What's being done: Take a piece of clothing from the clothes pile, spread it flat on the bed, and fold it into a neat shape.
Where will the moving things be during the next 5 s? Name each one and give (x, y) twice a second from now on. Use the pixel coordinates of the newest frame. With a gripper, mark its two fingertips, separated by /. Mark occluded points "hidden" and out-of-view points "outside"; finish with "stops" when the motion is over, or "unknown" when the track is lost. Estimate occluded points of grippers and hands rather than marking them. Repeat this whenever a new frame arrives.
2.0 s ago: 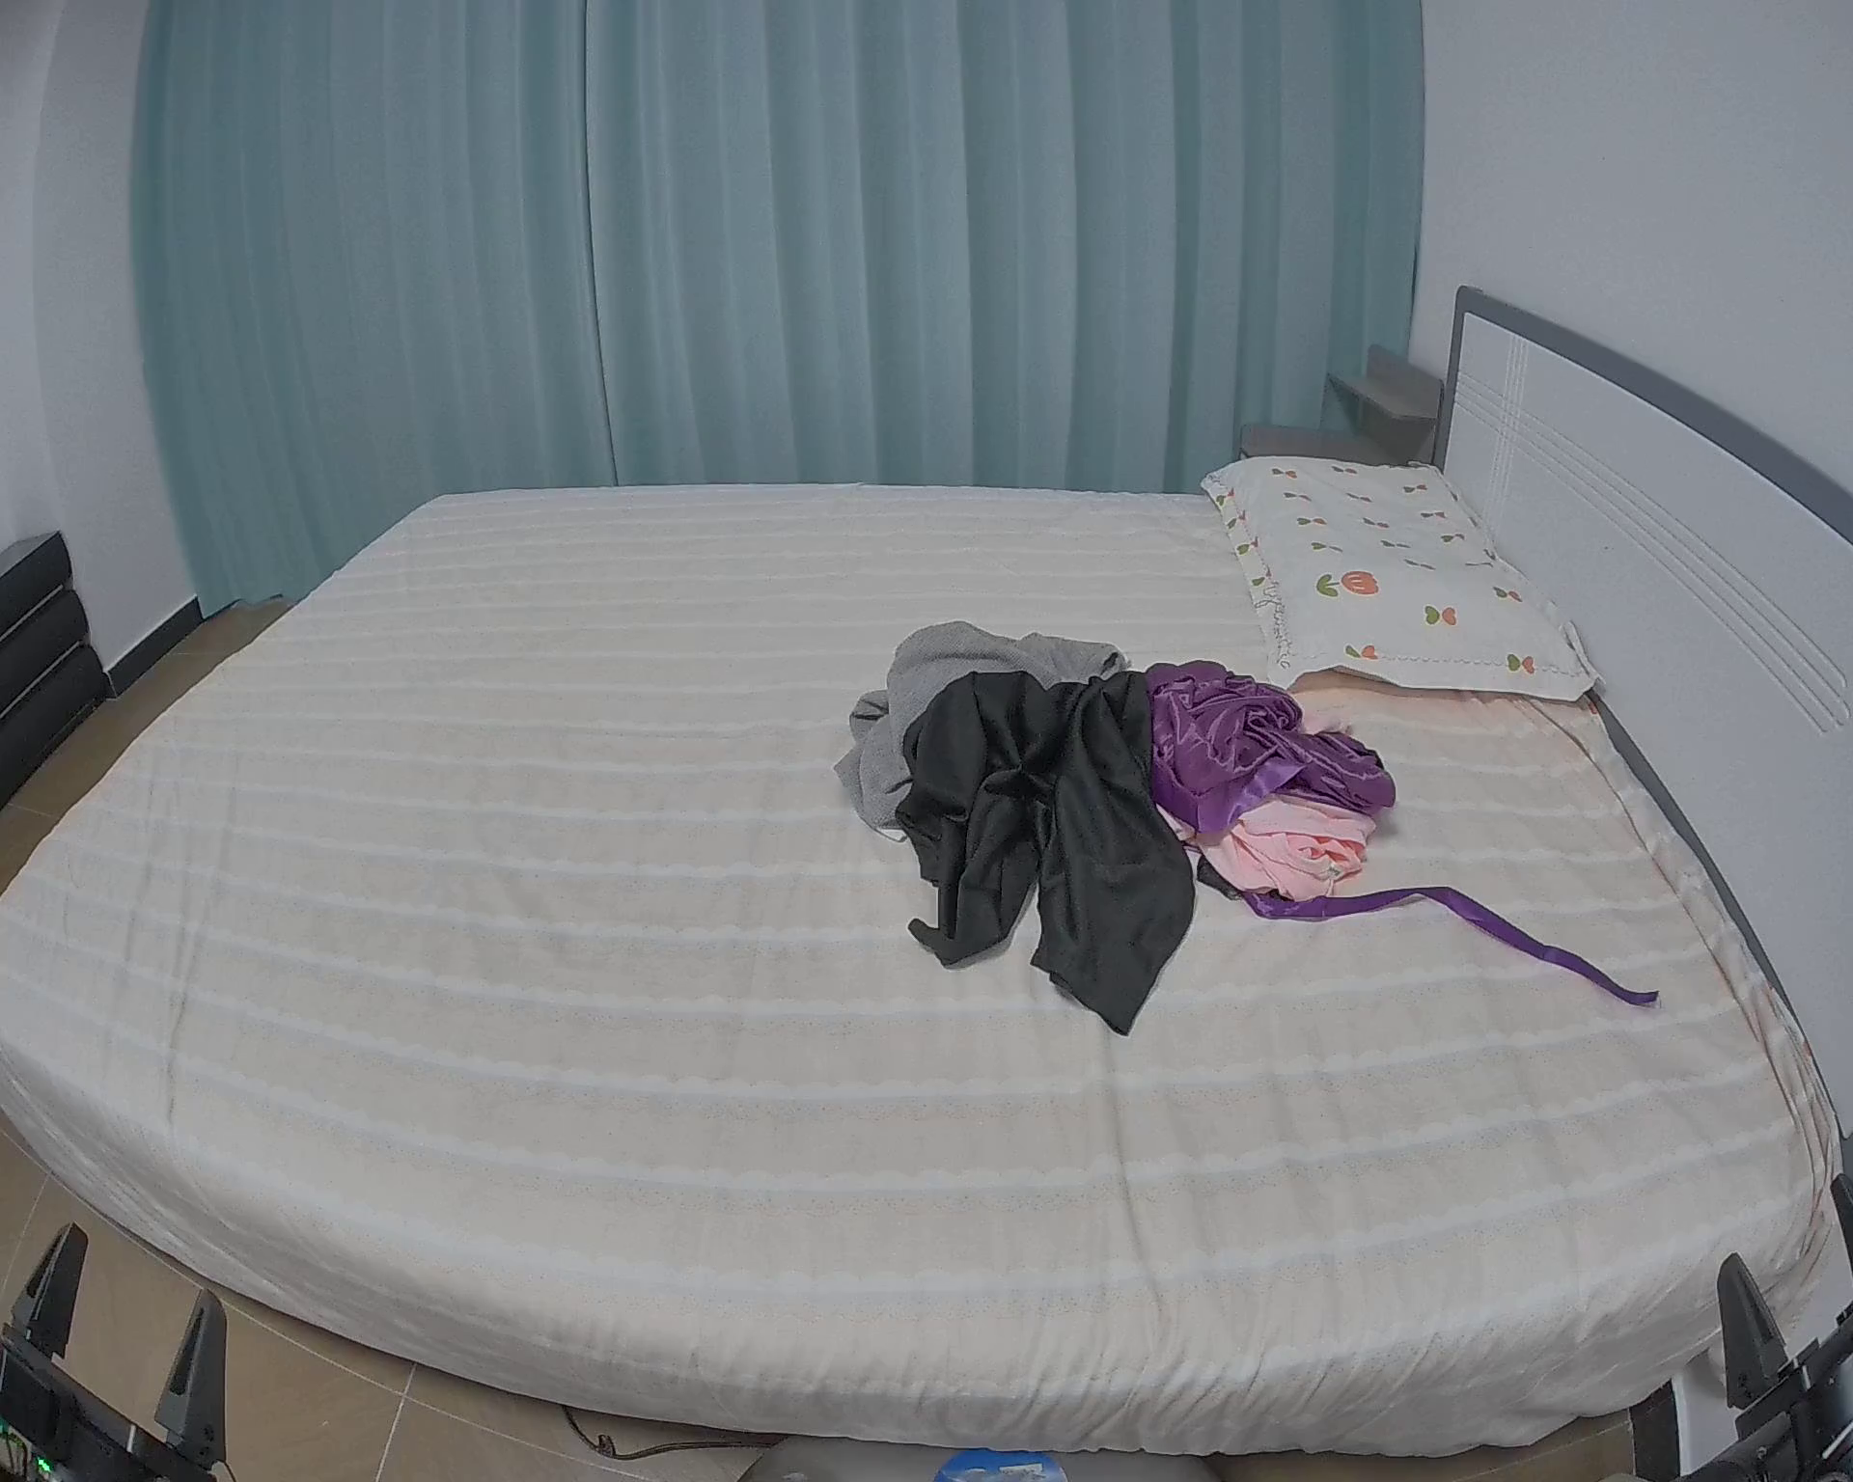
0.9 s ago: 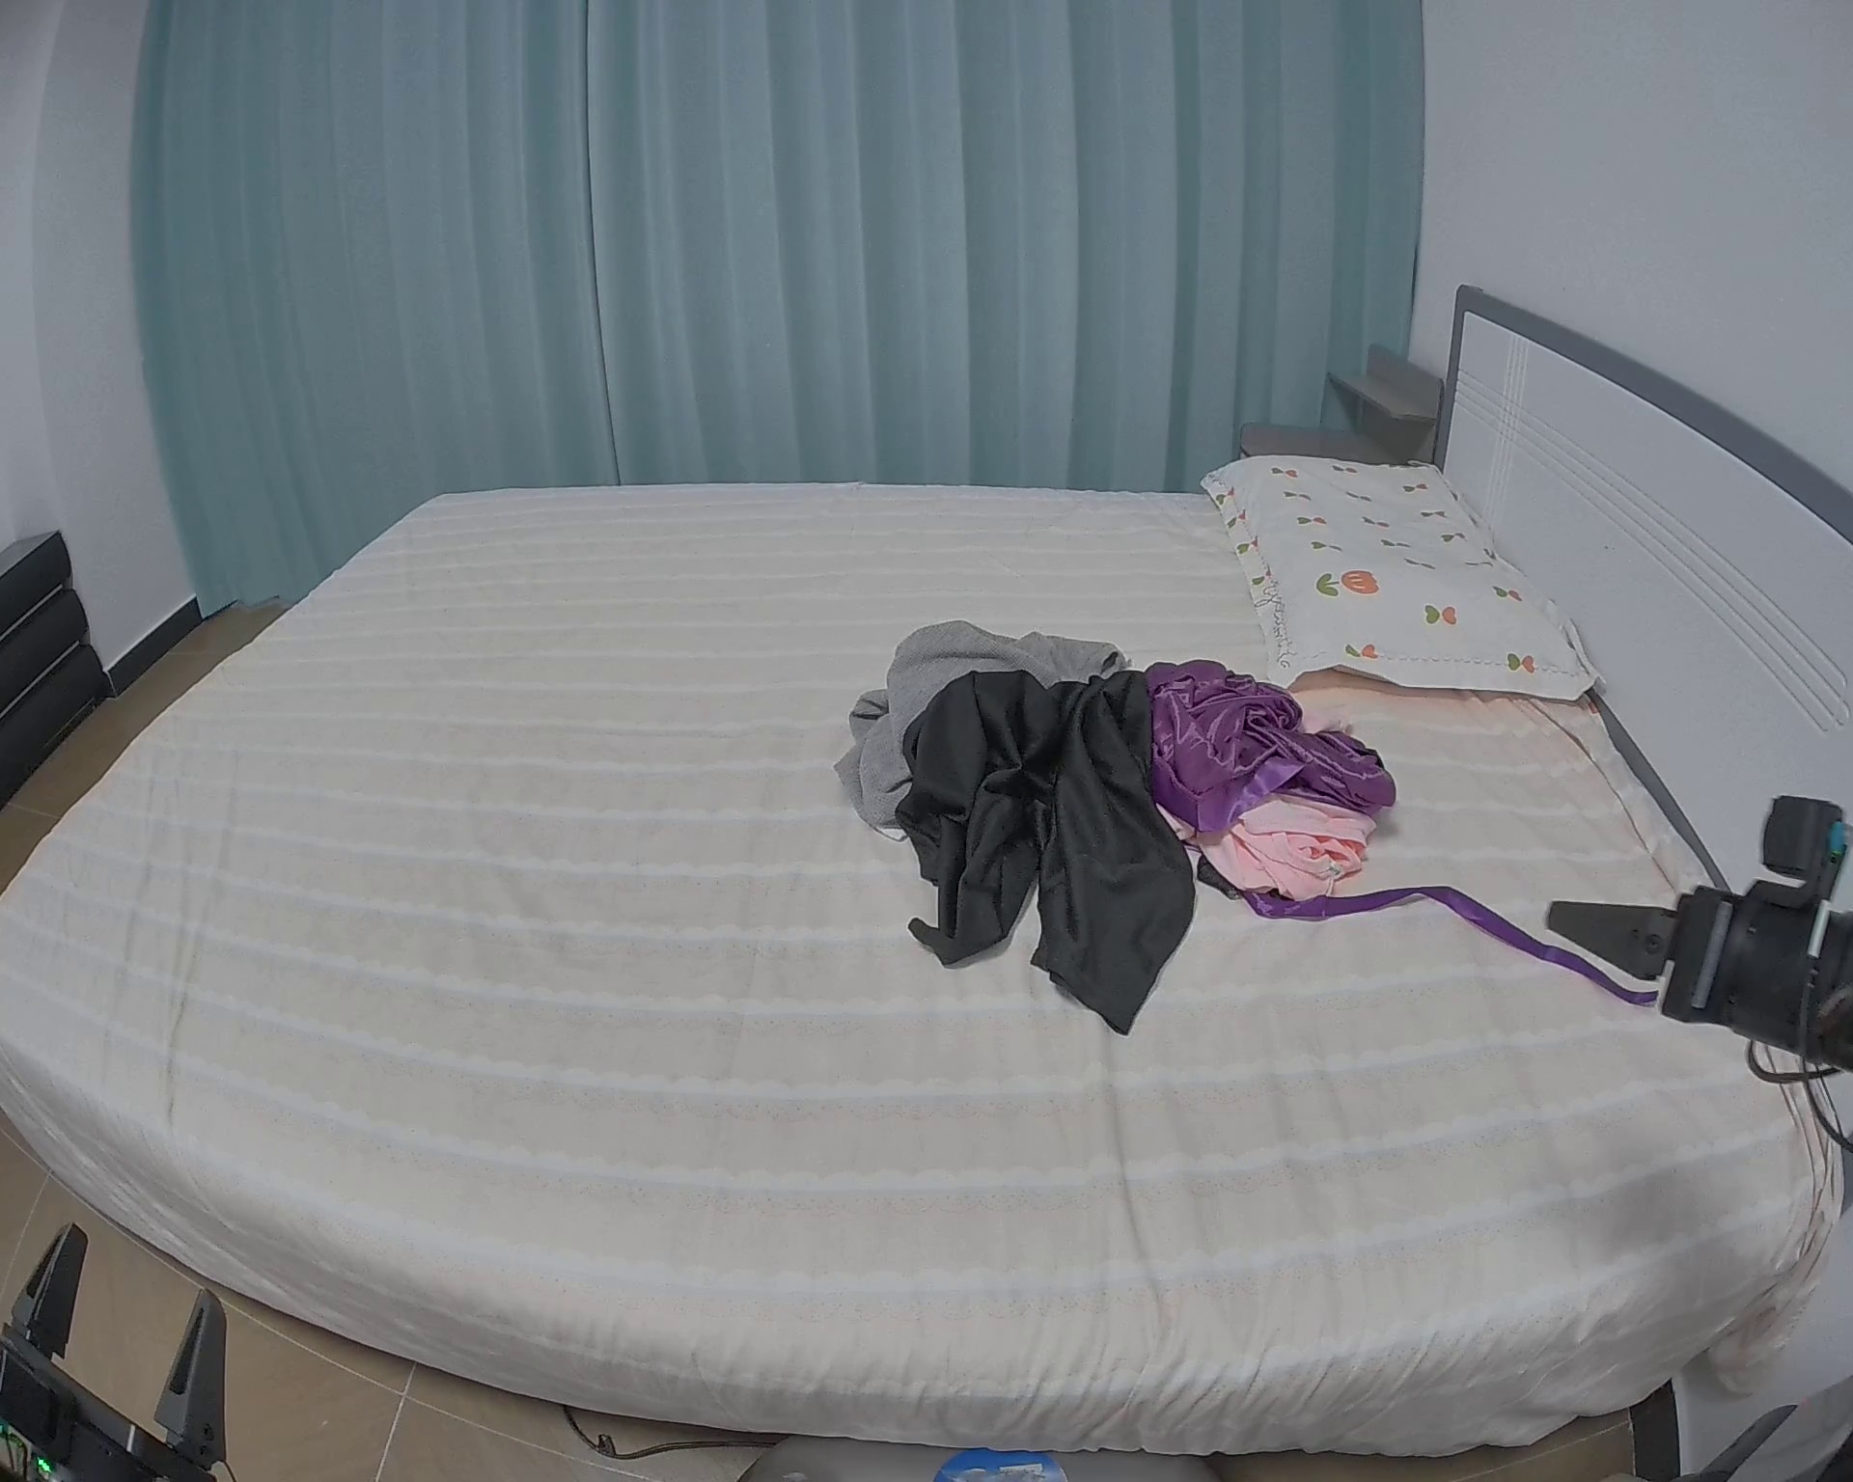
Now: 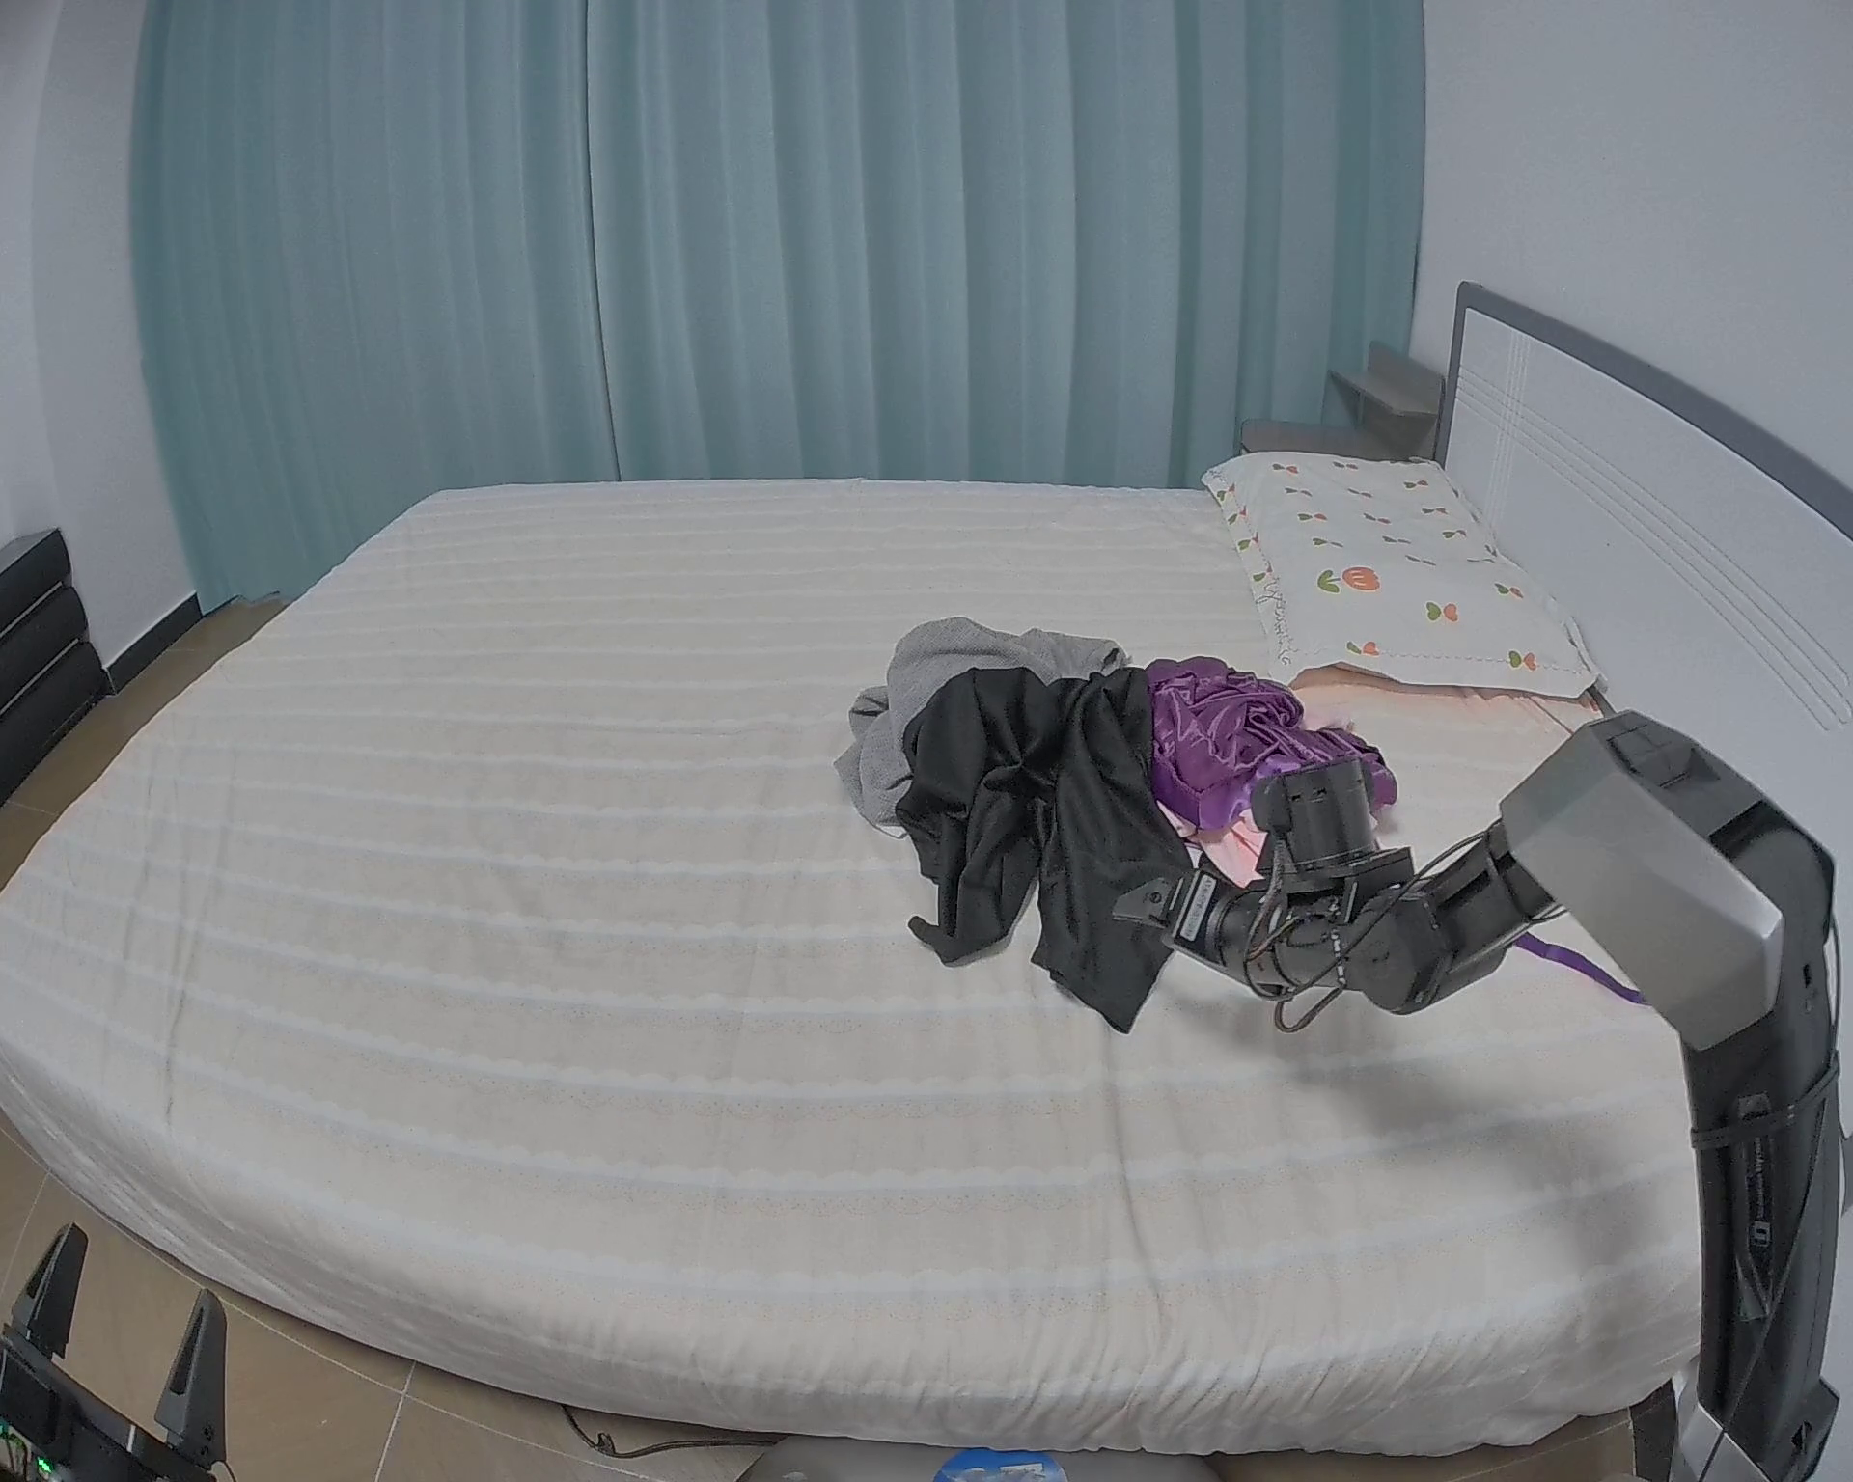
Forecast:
black T-shirt: (1048, 825) (1048, 825) (1048, 825) (1048, 825) (1052, 856) (1063, 890) (1105, 893) (1129, 881) (1127, 868) (1121, 855) (1118, 847)
robot's left gripper: (84, 1232)/(212, 1297) (84, 1232)/(212, 1297) (84, 1232)/(212, 1297) (84, 1232)/(212, 1297) (84, 1232)/(212, 1297) (84, 1232)/(212, 1297) (92, 1232)/(226, 1309) (99, 1153)/(221, 1250) (324, 1204)/(448, 1297) (520, 1148)/(650, 1214) (751, 1114)/(889, 1144)
robot's right gripper: (1126, 911)/(1225, 963) (1069, 941)/(1165, 988) (1071, 946)/(1122, 973) (1103, 962)/(1109, 966) (1142, 984)/(1148, 989) (1127, 910)/(1134, 916) (1212, 705)/(1217, 712) (1227, 679)/(1233, 686) (1220, 659)/(1226, 665) (1206, 629)/(1211, 636) (1199, 611)/(1205, 618)

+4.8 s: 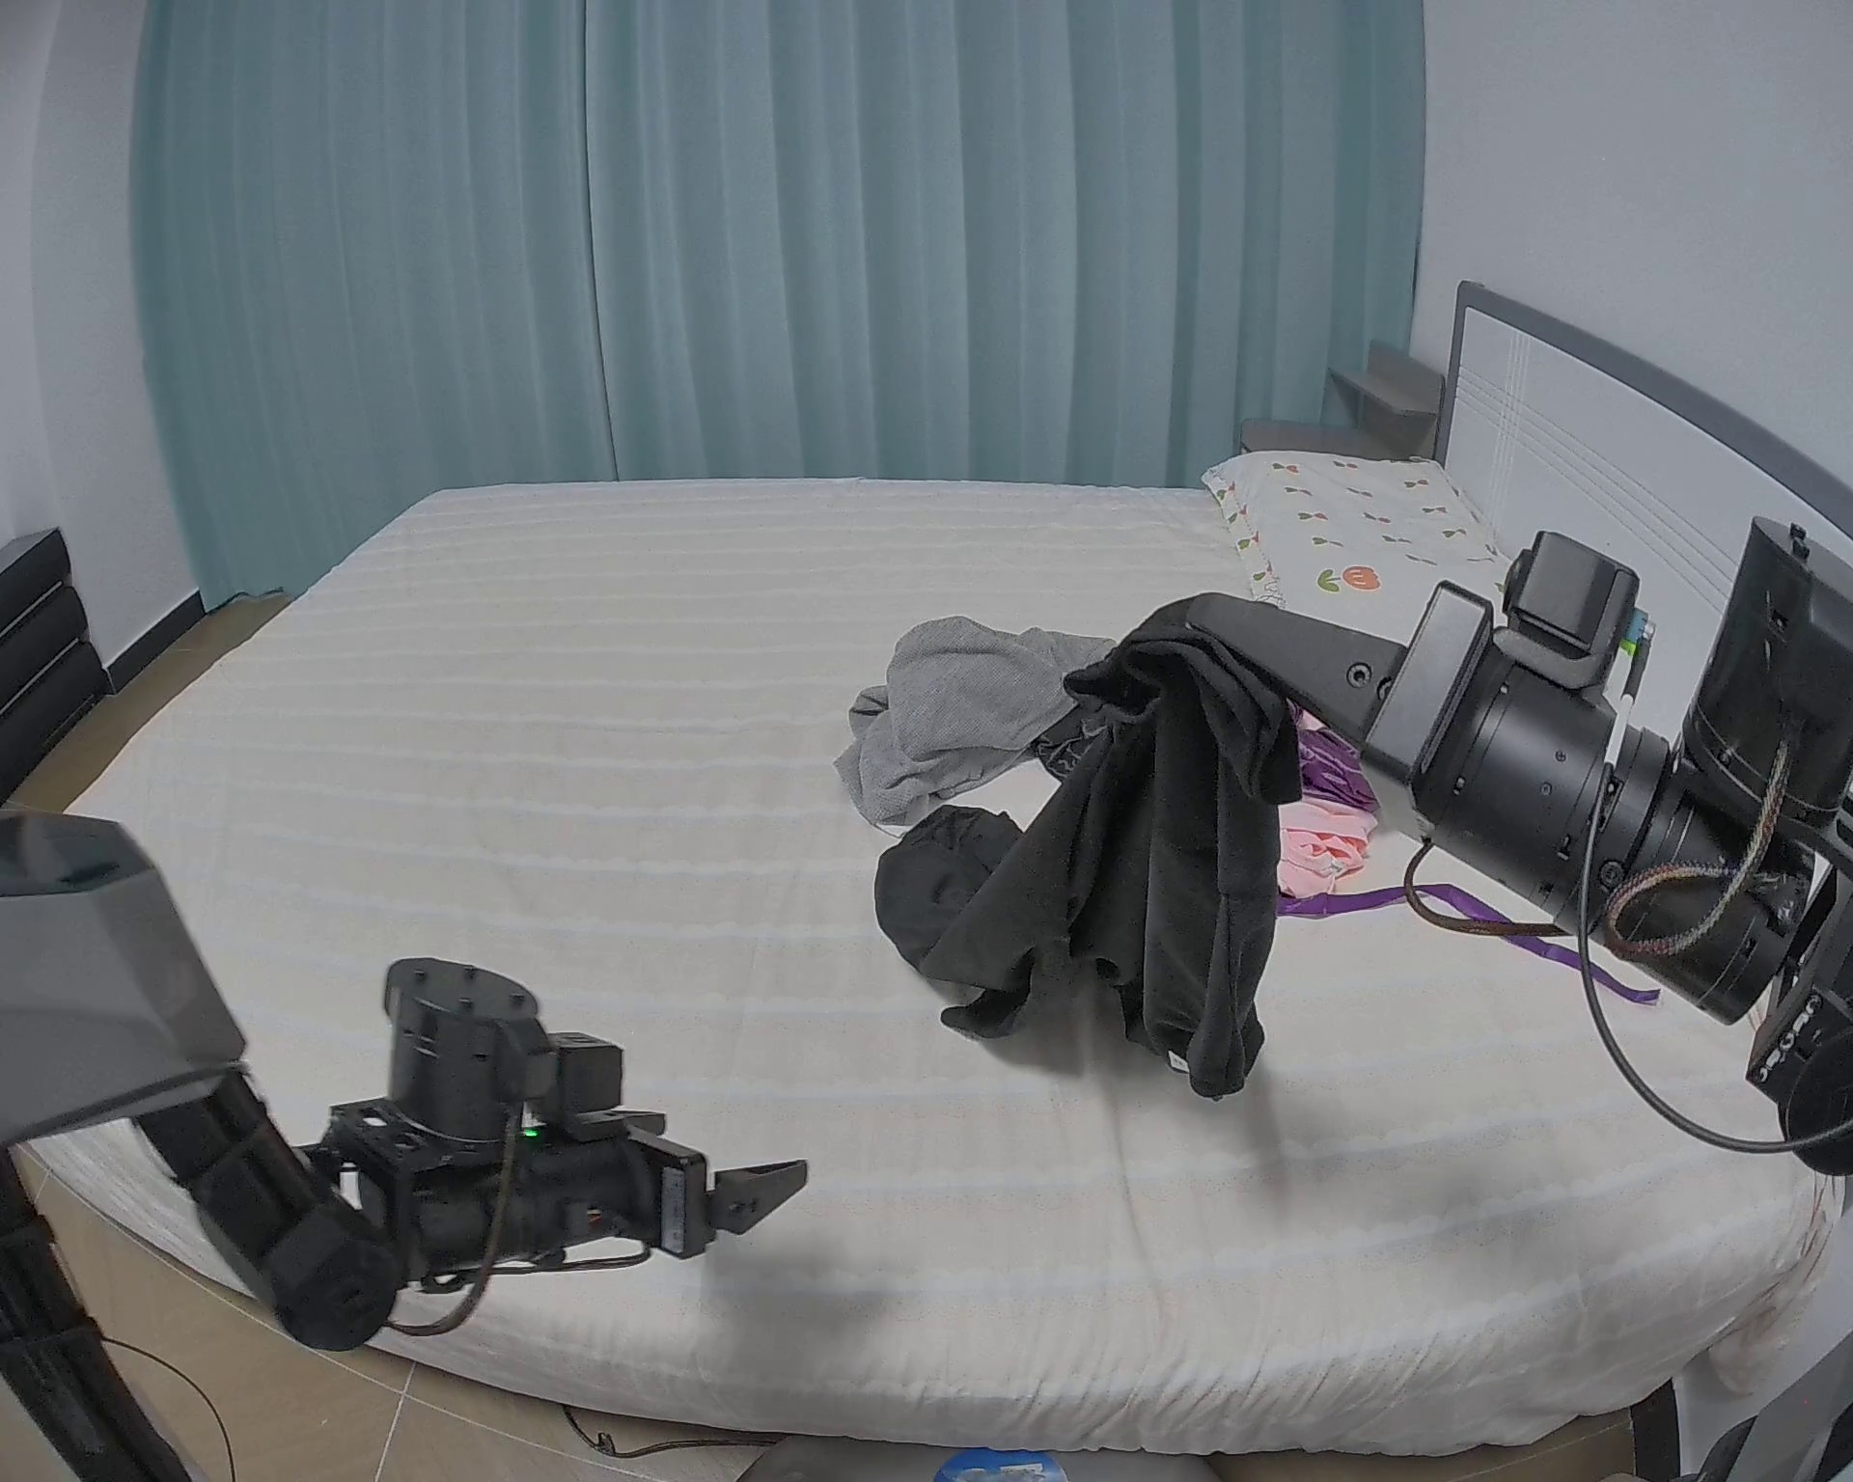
black T-shirt: (1118, 848) (1118, 845) (1116, 840) (1126, 839) (1148, 874) (1110, 792) (1031, 903) (970, 1019) (964, 1002) (959, 985) (973, 974)
robot's left gripper: (657, 1125)/(794, 1172) (836, 1073)/(971, 1094) (907, 1031)/(1033, 1046) (986, 1022)/(1014, 1025) (935, 1009)/(942, 1008) (725, 714)/(733, 710) (667, 809)/(674, 803) (677, 1006)/(685, 1001) (679, 1034)/(686, 1029) (678, 1020)/(684, 1015) (657, 983)/(664, 978)
robot's right gripper: (1201, 615)/(1207, 622) (1200, 608)/(1205, 616) (1201, 589)/(1206, 597) (1211, 577)/(1217, 585) (1276, 592)/(1281, 600) (1323, 384)/(1328, 392) (1231, 661)/(1237, 668) (1186, 885)/(1192, 890) (1192, 898)/(1208, 910) (1202, 880)/(1209, 886) (1214, 866)/(1221, 872)

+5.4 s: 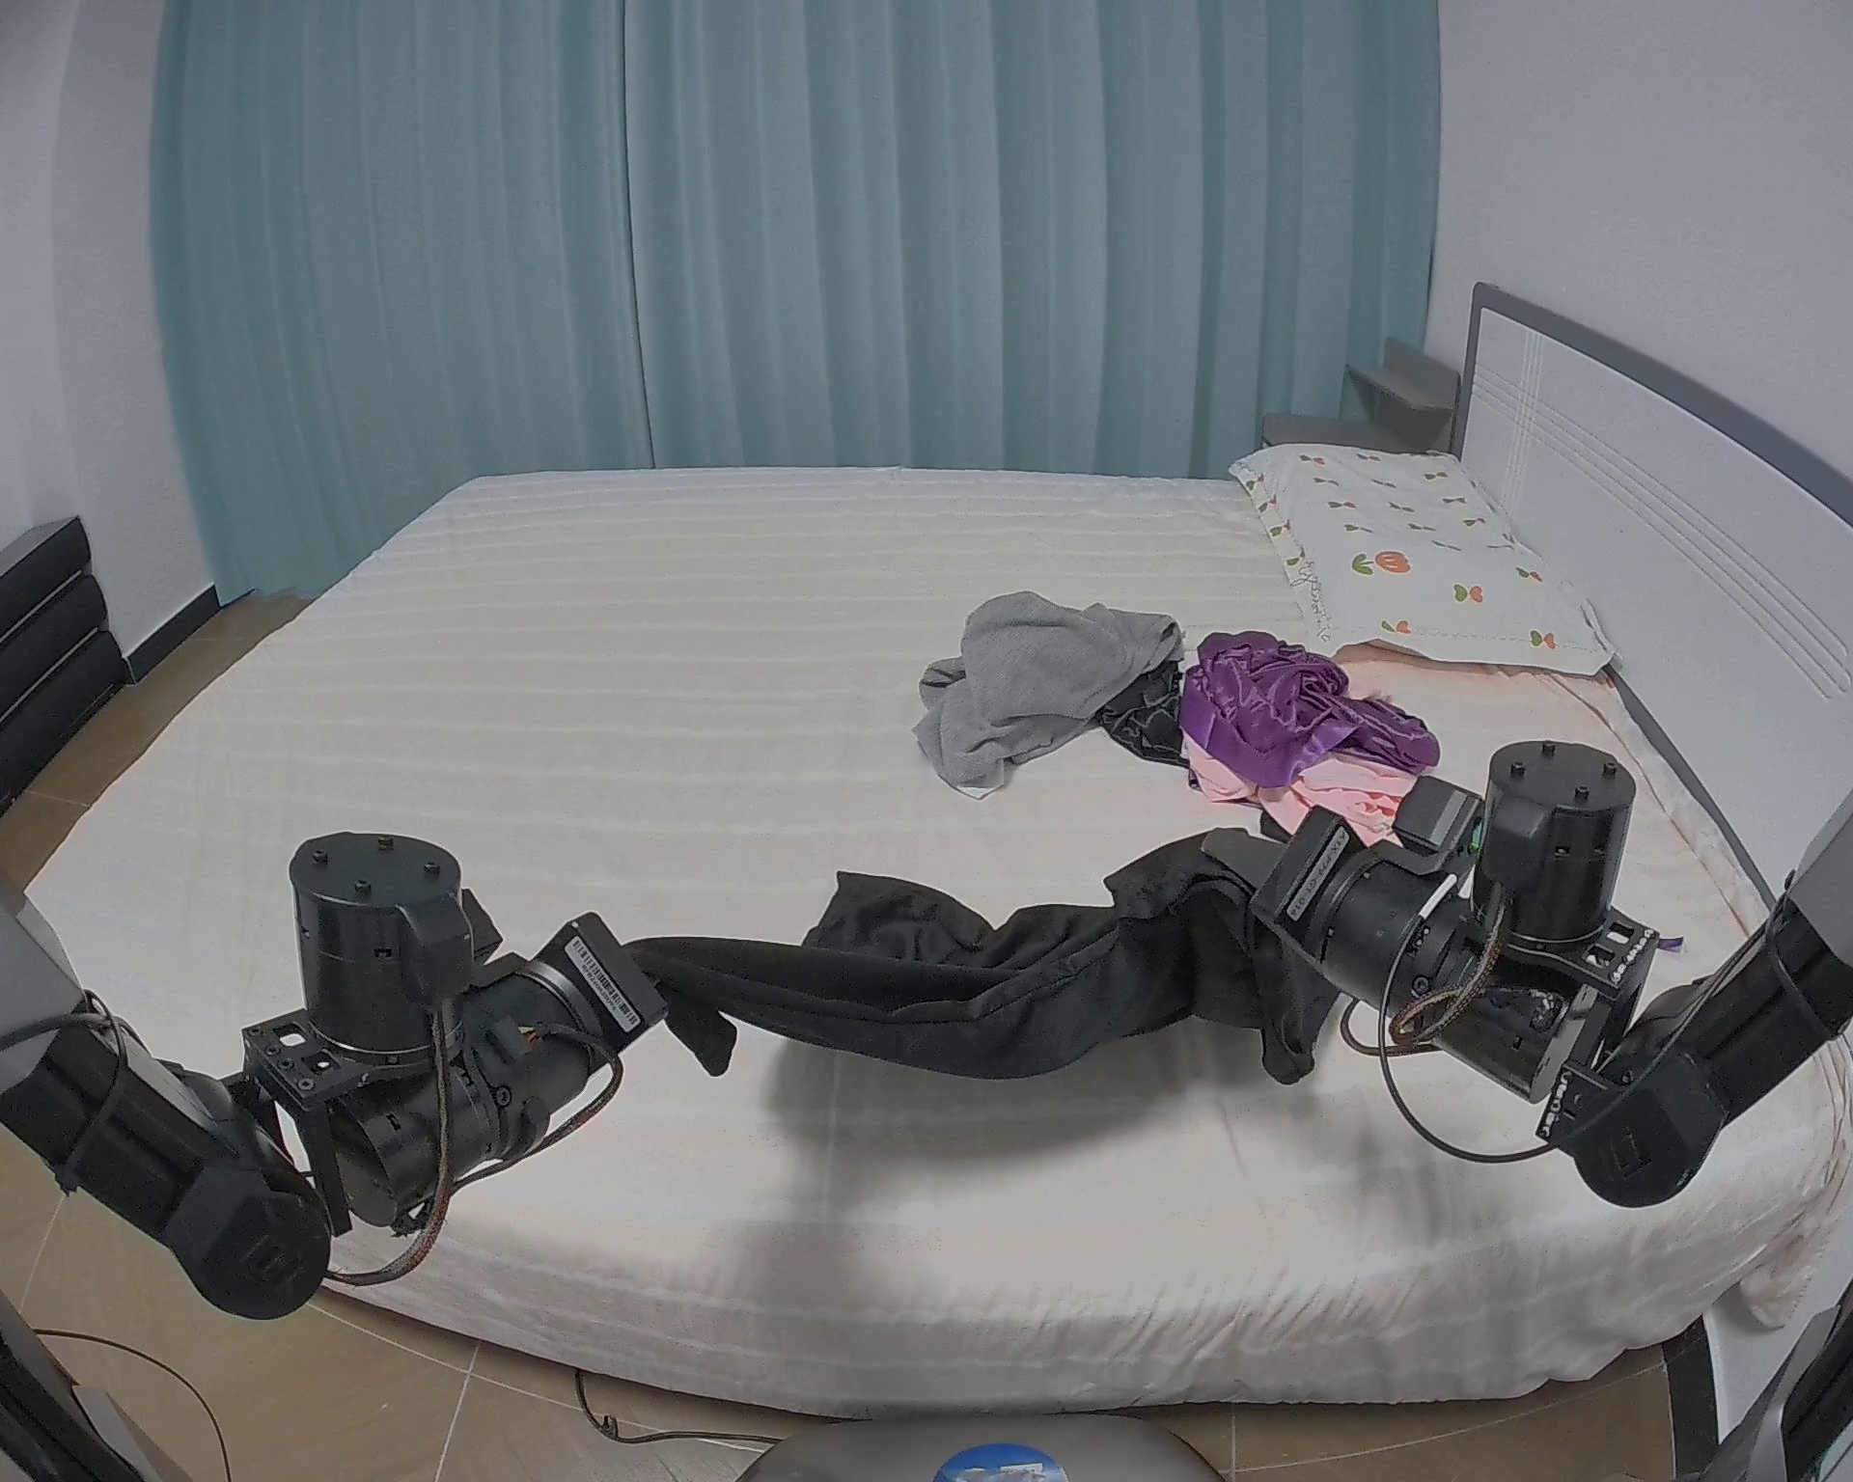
black T-shirt: (1007, 972) (1065, 981) (1074, 989) (1079, 999) (1079, 1007) (1068, 1015) (1057, 1022) (1057, 880) (1007, 835) (1021, 888) (1020, 988)
robot's left gripper: (656, 968)/(663, 962) (655, 954)/(662, 949) (658, 958)/(664, 953) (658, 961)/(665, 956) (658, 967)/(664, 962) (662, 993)/(668, 987) (620, 995)/(627, 989) (484, 816)/(491, 809) (532, 577)/(540, 568) (640, 617)/(647, 610) (725, 753)/(731, 749)
robot's right gripper: (1215, 845)/(1221, 850) (1219, 826)/(1224, 832) (1218, 827)/(1224, 833) (1214, 832)/(1220, 838) (1205, 840)/(1211, 846) (1228, 913)/(1234, 918) (1349, 895)/(1353, 901) (1574, 535)/(1576, 544) (1514, 272)/(1518, 282) (1363, 376)/(1369, 383) (1269, 583)/(1276, 587)

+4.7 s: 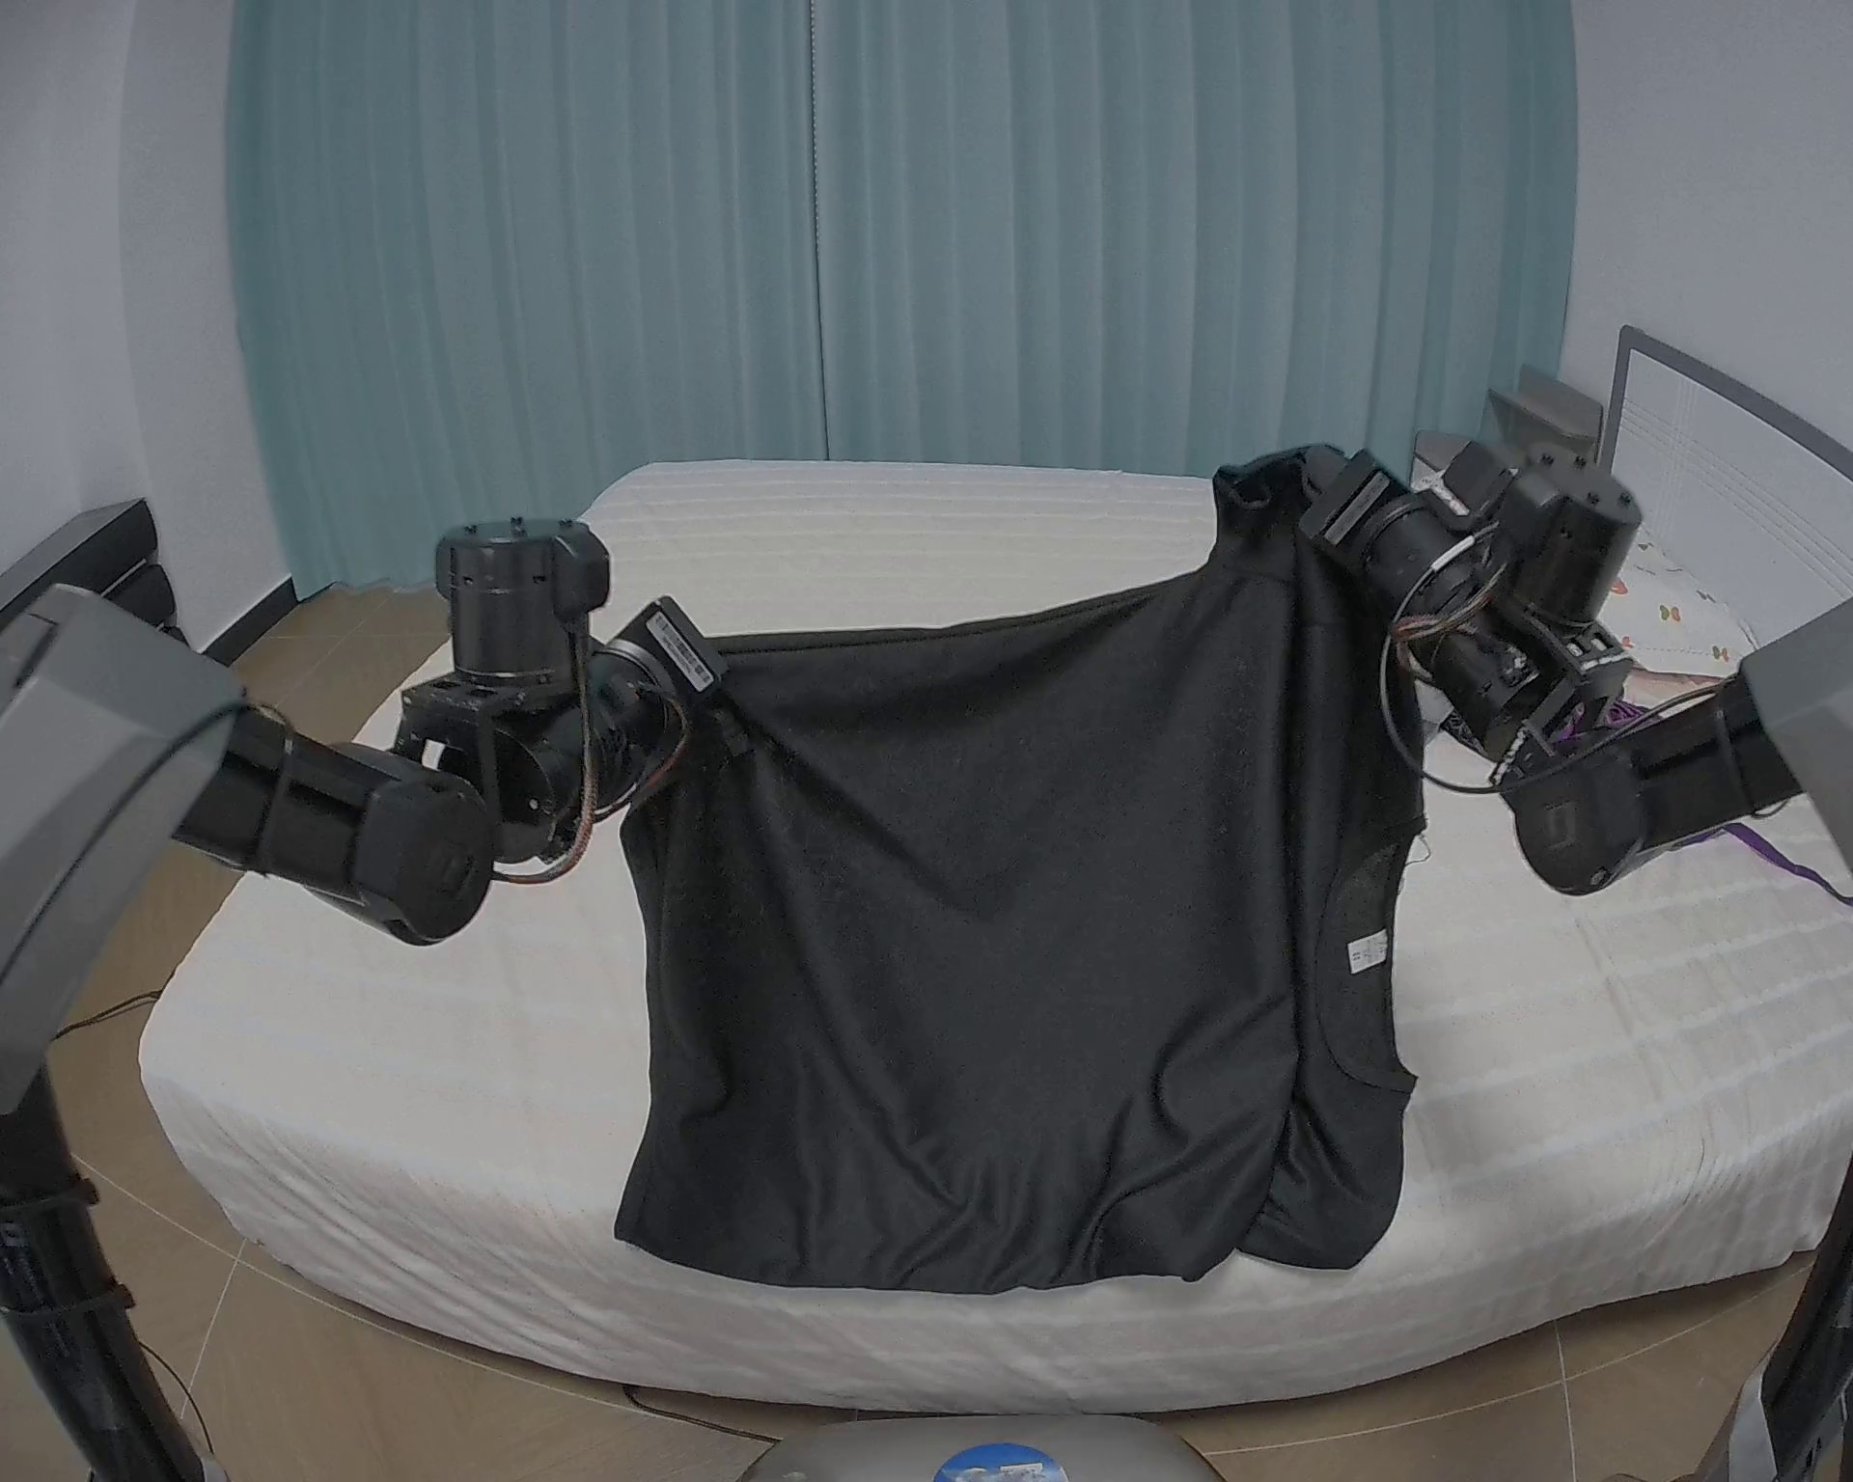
black T-shirt: (1031, 920) (1013, 1033) (1001, 1060) (996, 1076) (996, 1080) (996, 1080) (995, 1078) (979, 1080) (961, 1086) (962, 1092) (963, 1110)
robot's left gripper: (677, 668)/(683, 663) (744, 800)/(750, 796) (696, 906)/(792, 841) (659, 878)/(744, 800) (638, 950)/(720, 869) (615, 1010)/(693, 915) (623, 1052)/(699, 955) (626, 1054)/(703, 956) (607, 1036)/(676, 934) (598, 1039)/(666, 937) (603, 1013)/(671, 912)
robot's right gripper: (1319, 464)/(1326, 469) (1247, 669)/(1254, 673) (1189, 799)/(1281, 838) (1242, 709)/(1321, 768) (1239, 840)/(1314, 902) (1263, 888)/(1337, 956) (1274, 910)/(1347, 980) (1278, 913)/(1350, 985) (1272, 919)/(1344, 989) stops

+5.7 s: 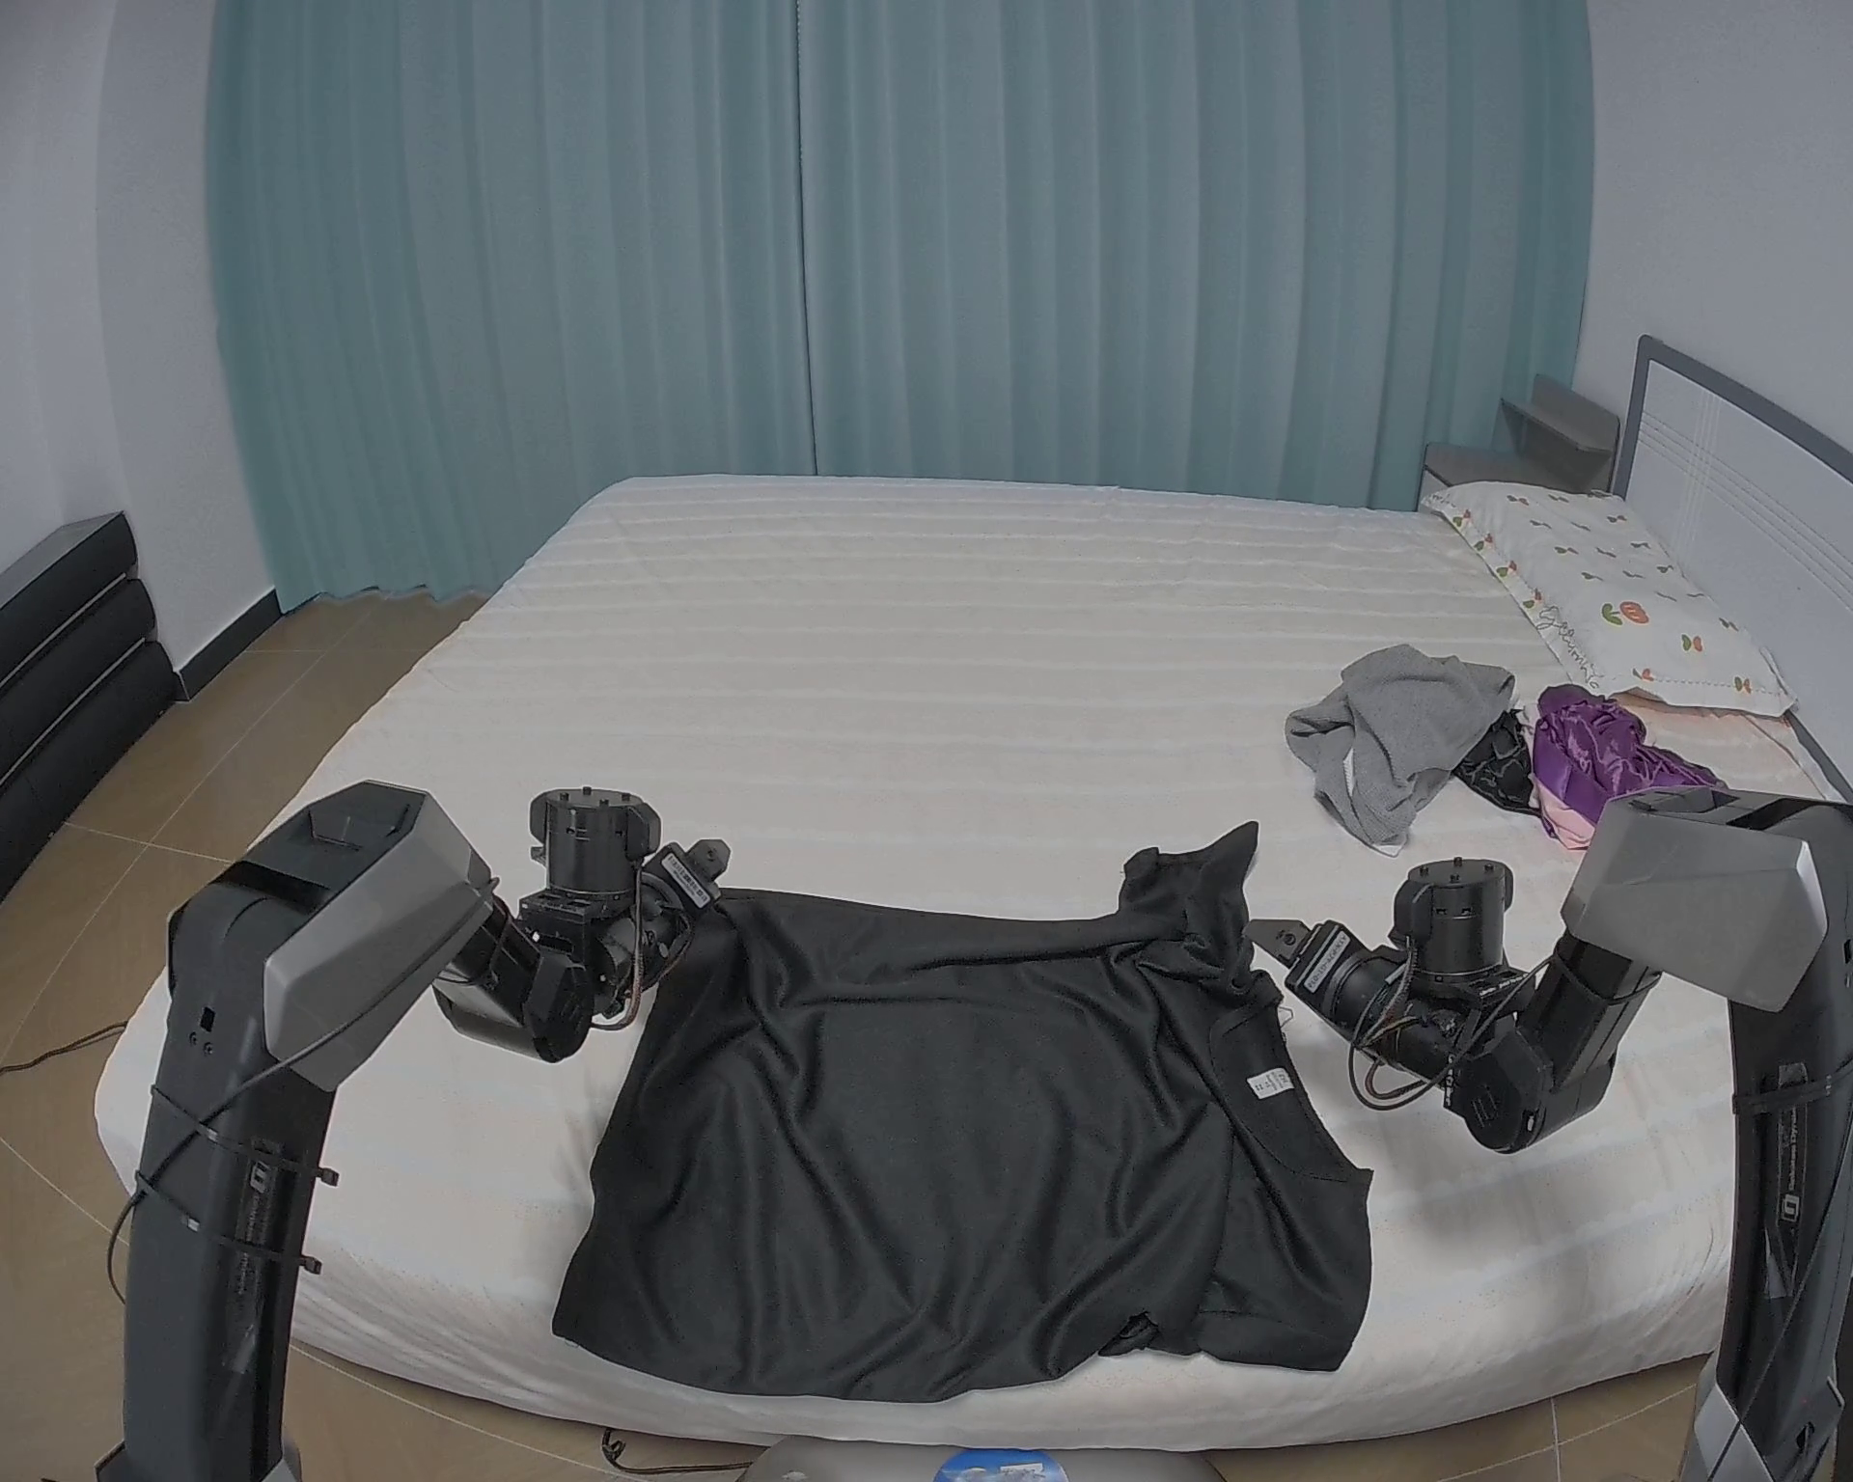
black T-shirt: (964, 1135) (964, 1135) (963, 1128) (961, 1123) (964, 1091) (965, 1042) (964, 1051) stops
robot's left gripper: (635, 926)/(716, 853) (646, 926)/(697, 885) (658, 852)/(663, 848) (647, 824)/(652, 820) (642, 821)/(647, 817) (623, 744)/(628, 739) (635, 795)/(645, 786) (590, 861)/(670, 789) (550, 926)/(640, 851) (554, 1077)/(645, 982) (587, 1176)/(679, 1084)
robot's right gripper: (1253, 933)/(1329, 1001) (1239, 942)/(1316, 1008) (1183, 896)/(1273, 947) (1175, 912)/(1249, 948) (1229, 850)/(1235, 853) (1269, 719)/(1274, 722) (1248, 806)/(1267, 816) (1239, 820)/(1319, 867) (1298, 889)/(1375, 949) (1353, 991)/(1424, 1058) (1349, 1058)/(1414, 1124)

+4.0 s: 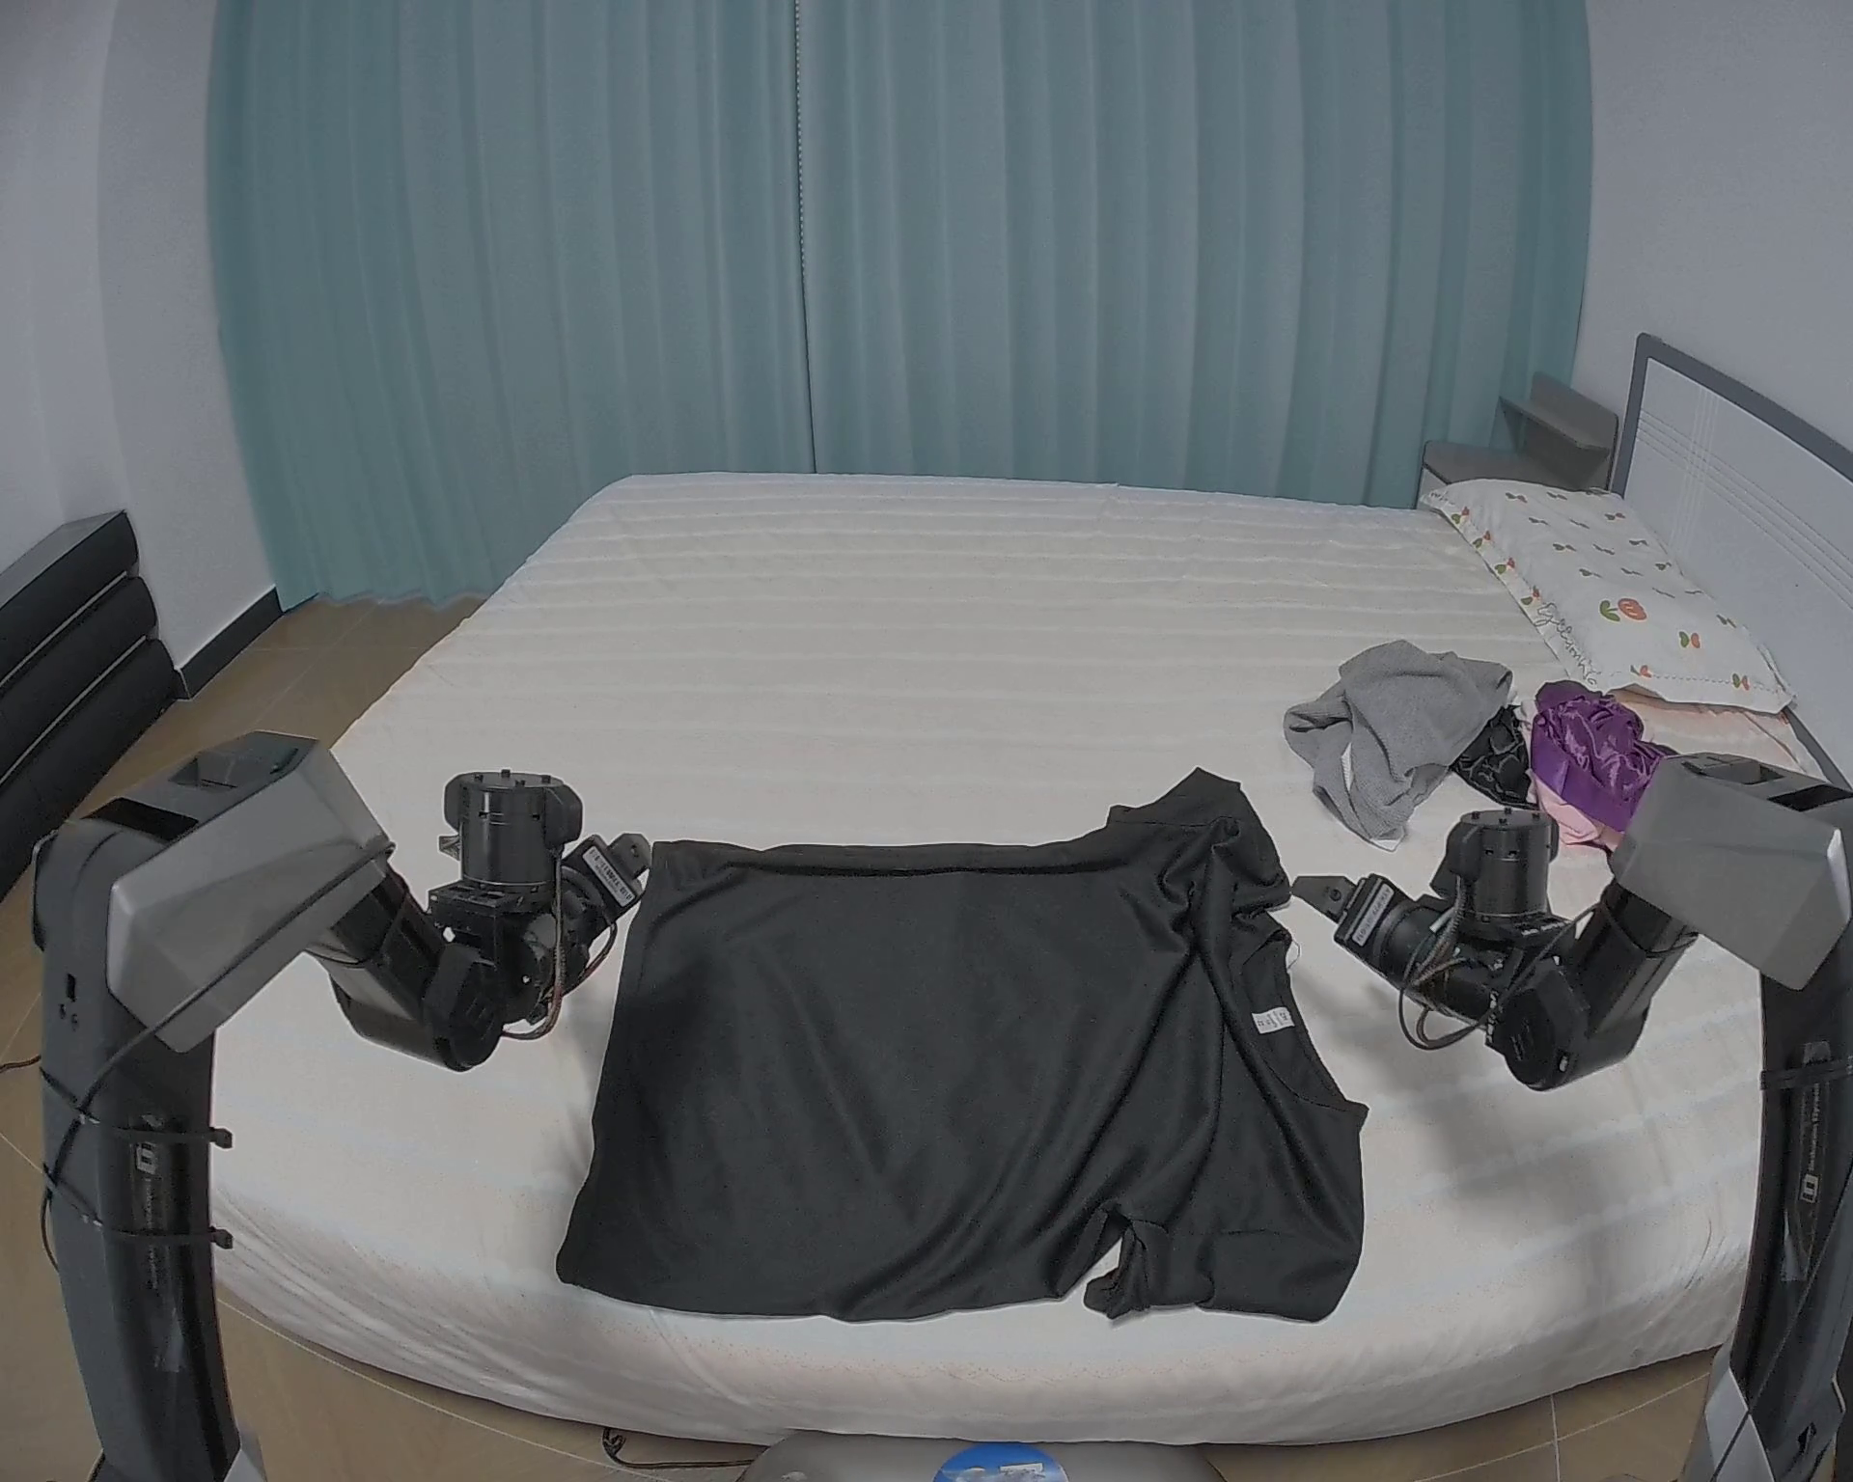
black T-shirt: (967, 1065) (967, 1065) (967, 1062) (968, 1024) (970, 982) (970, 977) (970, 975) (968, 974) (966, 969) (964, 962) (966, 949)
robot's left gripper: (550, 926)/(640, 851) (554, 1077)/(645, 982) (587, 1176)/(679, 1084) (587, 1206)/(682, 1120) (563, 1207)/(664, 1135) (561, 1173)/(661, 1106) (602, 1144)/(608, 1140) (575, 1129)/(580, 1124) (572, 1112)/(576, 1107) (567, 1069)/(571, 1064) (559, 1036)/(563, 1031)
robot's right gripper: (1298, 889)/(1375, 949) (1353, 991)/(1424, 1058) (1349, 1058)/(1414, 1124) (1339, 1089)/(1407, 1152) (1330, 1098)/(1399, 1159) (1323, 1098)/(1392, 1159) (1314, 1113)/(1384, 1171) (1279, 1115)/(1356, 1168) (1255, 1091)/(1325, 1136) (1295, 1000)/(1299, 1004) (1267, 921)/(1272, 925)

